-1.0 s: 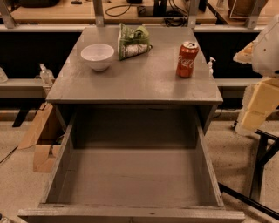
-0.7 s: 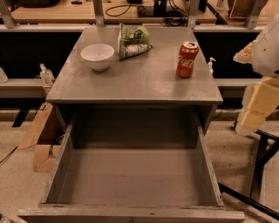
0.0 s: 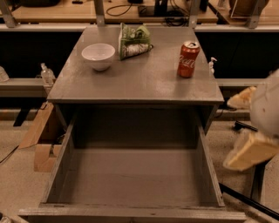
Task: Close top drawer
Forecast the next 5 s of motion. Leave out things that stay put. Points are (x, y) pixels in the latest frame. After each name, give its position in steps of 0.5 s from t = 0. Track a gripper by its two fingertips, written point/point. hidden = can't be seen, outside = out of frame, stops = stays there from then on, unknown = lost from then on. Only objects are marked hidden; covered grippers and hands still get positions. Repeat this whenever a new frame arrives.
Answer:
grey top drawer: (133, 167) (133, 167) (133, 167) (133, 167) (133, 167) (133, 167) (133, 167) (134, 160) (134, 151) (134, 145) (134, 139)
robot gripper with yellow fingers: (228, 103)/(226, 165) (231, 163)/(232, 194) (234, 221)/(238, 221) outside outside outside outside (173, 219)/(173, 221) (163, 207)/(164, 216) (163, 206)/(164, 213) (161, 195)/(161, 200)

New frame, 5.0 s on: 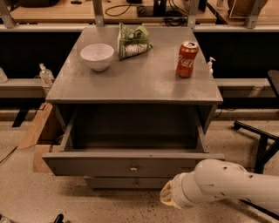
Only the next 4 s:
grey top drawer: (134, 139) (134, 137) (135, 134) (135, 132) (135, 130) (135, 128) stops
robot gripper with yellow fingers: (161, 195)/(161, 200) (161, 180)/(162, 184) (163, 171)/(163, 175) (165, 164)/(165, 168) (166, 159)/(166, 162) (167, 156)/(167, 160) stops

